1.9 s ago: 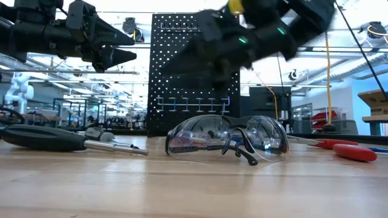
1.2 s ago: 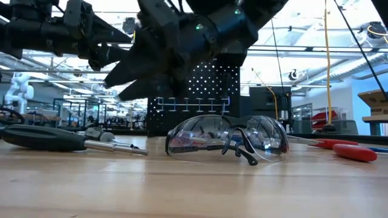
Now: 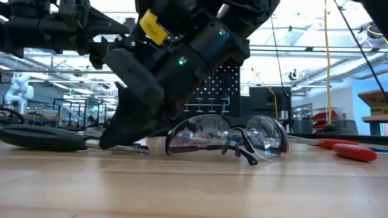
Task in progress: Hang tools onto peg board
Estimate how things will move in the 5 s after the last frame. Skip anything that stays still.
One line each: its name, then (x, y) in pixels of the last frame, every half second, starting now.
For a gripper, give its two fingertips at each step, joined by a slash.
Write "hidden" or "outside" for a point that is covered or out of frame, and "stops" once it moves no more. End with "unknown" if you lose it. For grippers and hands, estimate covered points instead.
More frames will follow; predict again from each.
black-handled screwdriver: (70, 140) (72, 140) hidden (162, 8) (143, 12) (119, 25) (120, 33) (124, 38) (150, 42) (180, 48) (193, 60)
robot's left gripper: (134, 47)/(130, 31) (134, 48)/(130, 32) (127, 20)/outside (110, 10)/outside (117, 20)/outside (128, 24)/(119, 4) (126, 19)/(122, 11) (129, 25)/(125, 17) (154, 20)/(154, 13) (185, 37)/(188, 32) (201, 46)/(204, 43)
robot's right gripper: (105, 144)/(115, 145) (114, 152)/(116, 152) (125, 76)/(126, 77) (165, 26)/(166, 27) (159, 25)/(160, 26) (134, 45)/(135, 46) (134, 48)/(135, 49) (133, 51)/(139, 58) (207, 71)/(211, 73) (237, 83)/(242, 84) (240, 88)/(245, 90)

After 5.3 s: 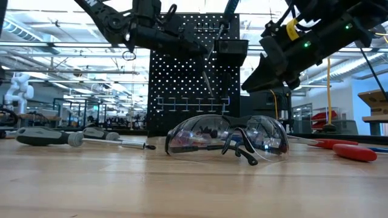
black-handled screwdriver: (201, 67) (203, 68) (202, 69) (204, 74) (206, 80) (208, 85) (211, 92) stops
robot's left gripper: (204, 53)/(208, 51) (205, 54)/(209, 52) (205, 56)/(208, 54) (211, 65)/(215, 64) (211, 69)/(215, 68) (209, 72)/(218, 69) (203, 69)/(211, 66) (181, 58)/(185, 49) (156, 51)/(156, 36) (158, 37)/(161, 23) (163, 20)/outside
robot's right gripper: (242, 88)/(246, 91) (243, 87)/(247, 90) (243, 87)/(247, 90) (242, 86)/(247, 89) (242, 86)/(247, 89) (242, 86)/(247, 89) (242, 86)/(247, 89) (243, 88)/(247, 91) (243, 88)/(248, 92) (244, 89)/(248, 96) (242, 110)/(247, 117)

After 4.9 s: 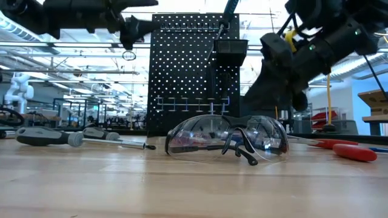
robot's left gripper: (163, 21)/(159, 0) (160, 39)/(162, 25) (137, 32)/(136, 16) (136, 56)/(136, 41) (145, 56)/(140, 38) (156, 62)/(152, 45) (159, 67)/(156, 50) (159, 69)/(156, 53) (150, 78)/(150, 66) (145, 85)/(145, 76) (143, 88)/(144, 79)
robot's right gripper: (242, 103)/(247, 109) (241, 115)/(244, 121) (202, 54)/(204, 62) (208, 79)/(210, 83) (212, 92)/(215, 95) (213, 99)/(219, 104) (217, 88)/(221, 93) (189, 60)/(194, 67) (168, 86)/(173, 92) (131, 117)/(139, 119) (124, 129)/(133, 129)

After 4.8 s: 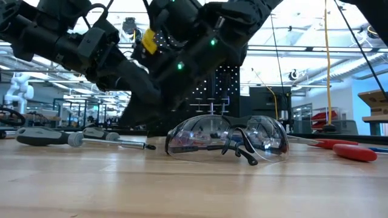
grey and black screwdriver: (116, 139) (118, 139) (123, 138) (150, 109) (168, 50) (169, 11) (168, 6) (168, 4) (169, 26) (174, 46) (185, 53)
robot's left gripper: (143, 87)/(144, 79) (143, 87)/(144, 79) (143, 87)/(145, 80) (139, 62)/(141, 52) (131, 47)/(133, 36) (151, 5)/outside outside outside (172, 24)/(174, 20) (181, 39)/(184, 37) (198, 49)/(201, 48)
robot's right gripper: (122, 126)/(130, 126) (123, 146)/(132, 145) (144, 153)/(144, 152) (175, 109)/(175, 109) (189, 69)/(189, 69) (177, 20)/(177, 21) (176, 18)/(176, 18) (176, 18)/(176, 18) (221, 32)/(225, 37) (247, 69)/(253, 70) (246, 74)/(253, 75)

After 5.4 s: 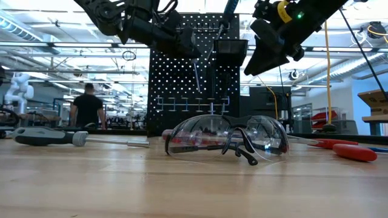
grey and black screwdriver: (194, 59) (196, 71) (199, 83) (199, 92) (199, 95) stops
grey and black nut driver: (79, 139) (79, 139) (79, 139) (79, 139) (79, 139) (79, 139) (79, 139) (79, 139) (79, 139) (106, 116) (139, 87)
robot's left gripper: (198, 55)/(200, 54) (197, 58)/(200, 57) (203, 79)/(206, 79) (203, 82)/(206, 82) (197, 83)/(204, 82) (184, 81)/(188, 79) (150, 103)/(148, 96) (74, 126)/(60, 123) (59, 147)/(43, 152) (94, 112)/(88, 111) (120, 99)/(113, 97)
robot's right gripper: (246, 74)/(252, 74) (242, 71)/(247, 71) (241, 74)/(246, 73) (241, 75)/(246, 74) (241, 76)/(246, 75) (238, 74)/(243, 73) (217, 49)/(219, 54) (212, 48)/(214, 53) (201, 78)/(204, 81) (195, 63)/(200, 68) (192, 45)/(193, 58)

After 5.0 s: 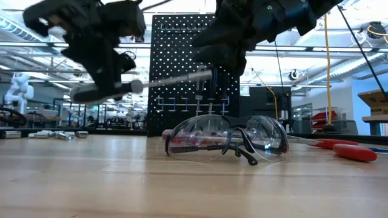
grey and black nut driver: (139, 87) (146, 92) (147, 93) (165, 87) (185, 55) (200, 22) (211, 5) (202, 4) (177, 11) (176, 48) (181, 57)
robot's left gripper: (120, 99)/(113, 97) (128, 105)/(121, 103) (127, 105)/(120, 103) (137, 96)/(123, 95) (146, 11)/outside outside outside outside (174, 9)/(175, 6) (180, 43)/(183, 42) (184, 52)/(187, 51)
robot's right gripper: (192, 45)/(193, 58) (195, 80)/(196, 92) (173, 93)/(174, 99) (197, 113)/(197, 113) (208, 68)/(208, 68) outside outside outside (206, 37)/(210, 41) (230, 64)/(234, 64) (231, 71)/(235, 69)

